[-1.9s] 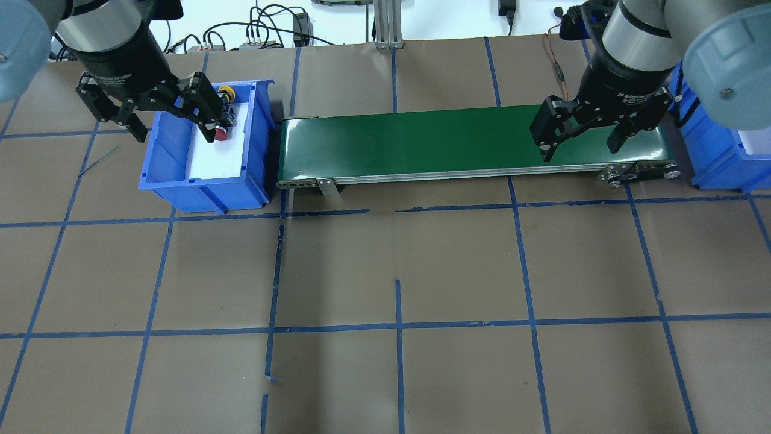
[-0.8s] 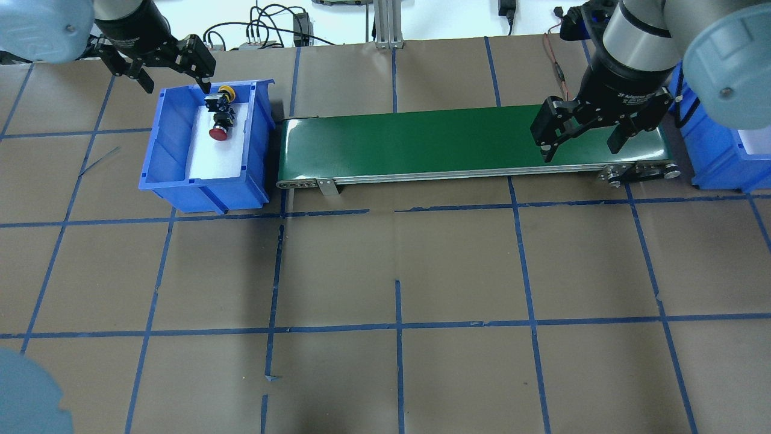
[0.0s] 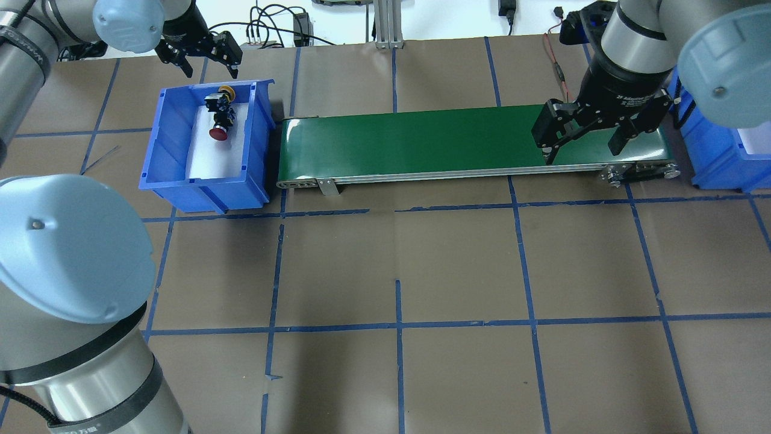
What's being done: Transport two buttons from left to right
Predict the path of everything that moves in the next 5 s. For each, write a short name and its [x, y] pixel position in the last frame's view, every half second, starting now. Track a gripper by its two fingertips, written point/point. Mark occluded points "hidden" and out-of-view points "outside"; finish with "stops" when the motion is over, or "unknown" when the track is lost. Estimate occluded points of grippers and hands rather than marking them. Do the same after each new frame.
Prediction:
yellow push button: [219, 99] [219, 99] [219, 98] [212, 83] [205, 69] [198, 47] [250, 45] [300, 86] [320, 108] [336, 125] [343, 127]
robot's left gripper: [192, 74]/[234, 75] [189, 82]/[228, 84] [195, 95]/[233, 96] [205, 104]/[237, 105] [204, 91]/[221, 92] [188, 60]/[208, 61] [254, 57]/[276, 56] [298, 97]/[318, 96] [317, 120]/[336, 118] [309, 118]/[344, 115] [254, 79]/[298, 76]
robot's right gripper: [548, 160]/[609, 152] [546, 153]/[606, 145] [555, 147]/[616, 137] [556, 147]/[618, 136] [556, 149]/[617, 139] [556, 148]/[617, 138] [555, 148]/[616, 138] [552, 154]/[612, 144] [550, 159]/[610, 150] [541, 166]/[597, 158] [543, 167]/[598, 158]

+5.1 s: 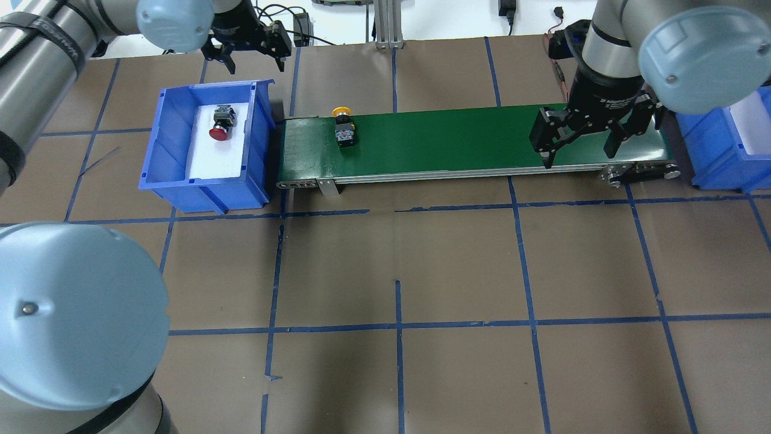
yellow push button: [345, 127] [350, 127] [355, 126] [361, 126] [369, 125] [375, 125] [381, 125] [388, 124] [395, 124] [402, 123] [406, 123]
red push button: [222, 123] [222, 123] [222, 123] [222, 123] [222, 123] [222, 123] [214, 112] [204, 97] [219, 88] [264, 100] [284, 117]
robot's left gripper: [236, 71]/[281, 68] [199, 67]/[242, 68] [194, 72]/[236, 76] [188, 84]/[227, 87] [199, 102]/[236, 105] [208, 116]/[243, 119] [217, 113]/[234, 114] [204, 92]/[221, 93] [210, 80]/[230, 79] [258, 96]/[277, 94] [279, 115]/[298, 113]
robot's right gripper: [548, 165]/[605, 156] [561, 176]/[622, 166] [568, 175]/[632, 165] [568, 173]/[632, 163] [566, 171]/[630, 161] [567, 160]/[632, 150] [562, 152]/[625, 142] [558, 126]/[622, 117] [551, 115]/[615, 107] [551, 121]/[615, 112] [543, 118]/[605, 110]

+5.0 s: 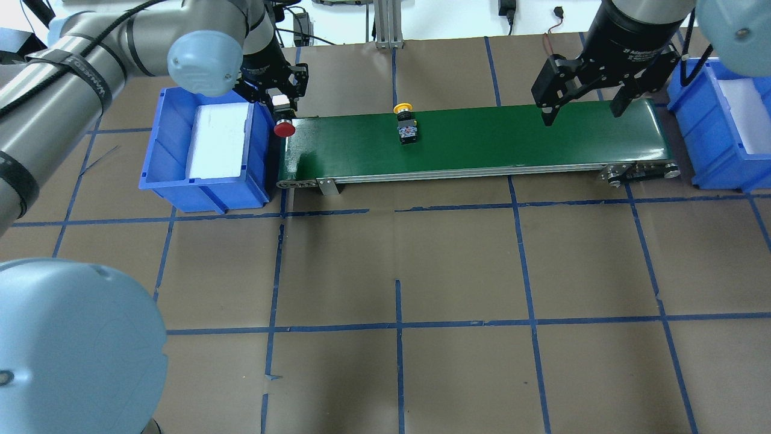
yellow push button: [406, 123] [414, 123] [420, 123] [426, 123] [433, 122] [440, 122] [446, 122] [451, 122] [469, 118] [522, 104] [574, 90]
red push button: [283, 116] [297, 129] [306, 134] [313, 134] [319, 133] [325, 133] [330, 132] [337, 131] [341, 131] [348, 131] [354, 130]
robot's left gripper: [279, 114]/[297, 112] [286, 120]/[304, 118] [264, 101]/[307, 95] [243, 83]/[291, 77] [220, 93]/[272, 88] [206, 94]/[257, 91] [199, 93]/[250, 93] [190, 97]/[243, 96] [179, 114]/[236, 111] [183, 119]/[239, 116] [178, 113]/[234, 110]
robot's right gripper: [544, 119]/[606, 111] [532, 95]/[591, 88] [493, 83]/[547, 77] [472, 87]/[521, 83] [451, 90]/[496, 88] [441, 103]/[484, 100] [439, 123]/[481, 119] [439, 127]/[480, 123] [451, 128]/[469, 127] [468, 117]/[486, 114] [554, 95]/[573, 90]

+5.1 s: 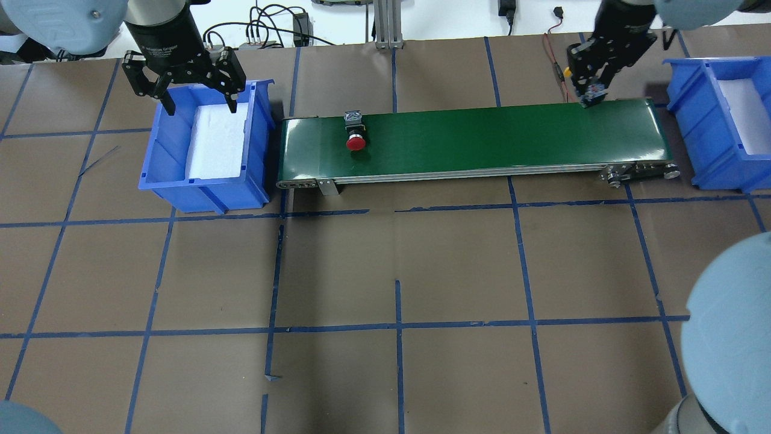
yellow push button: [585, 87] [699, 83] hidden hidden hidden [767, 124] [761, 130] [755, 134] [752, 138] stops
red push button: [355, 130] [361, 130] [367, 130] [373, 129] [379, 129] [384, 129] [389, 129] [395, 128] [403, 128] [409, 128] [415, 127]
robot's right gripper: [580, 92]/[599, 86] [700, 89]/[720, 81] outside outside outside outside [764, 140]/outside [758, 142]/outside [755, 143]/outside [756, 141]/outside [770, 106]/outside

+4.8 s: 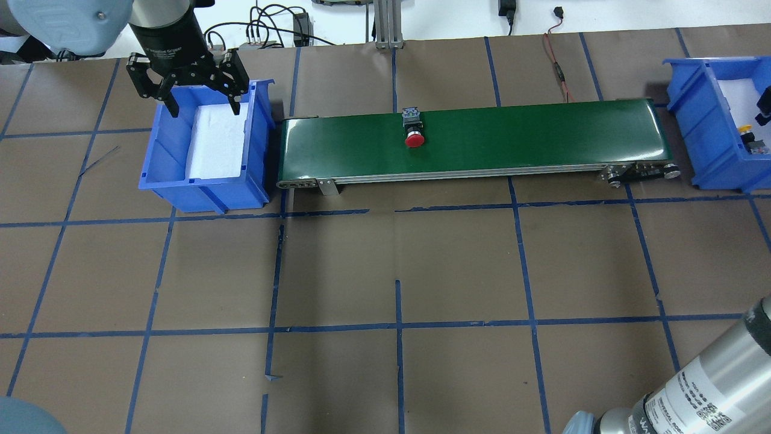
red push button: [413, 128] [419, 127] [425, 127] [432, 126] [438, 125] [443, 125] [450, 125] [457, 124] [463, 124] [470, 124] [476, 124]
robot's left gripper: [180, 114]/[236, 112] [178, 113]/[235, 111] [179, 110]/[237, 108] [187, 97]/[242, 93] [193, 99]/[248, 94] [199, 103]/[255, 94] [202, 103]/[258, 95] [198, 104]/[253, 96] stops
robot's right gripper: [762, 122]/outside [769, 71]/outside [708, 26]/[733, 16] [604, 40]/[632, 32] [536, 76]/[564, 72] [494, 77]/[520, 77] [472, 77]/[496, 77] [457, 86]/[482, 87] [453, 95]/[477, 95] [452, 101]/[475, 102] [459, 106]/[483, 104]

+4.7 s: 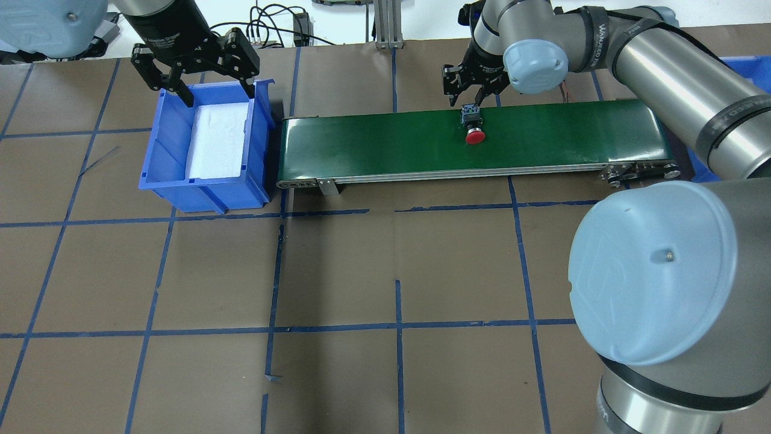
red push button: [472, 124] [478, 124] [484, 124] [515, 117] [568, 104] [624, 92] [683, 87] [743, 81] [767, 80] [757, 85] [742, 92]
robot's right gripper: [453, 103]/[477, 103] [463, 107]/[487, 105] [472, 113]/[492, 112] [483, 110]/[500, 109] [546, 86]/[563, 85] [635, 83]/[653, 80] [716, 78]/[735, 73] [752, 70]/[770, 64] [748, 65]/[766, 59] [735, 72]/[752, 66] [720, 81]/[736, 76]

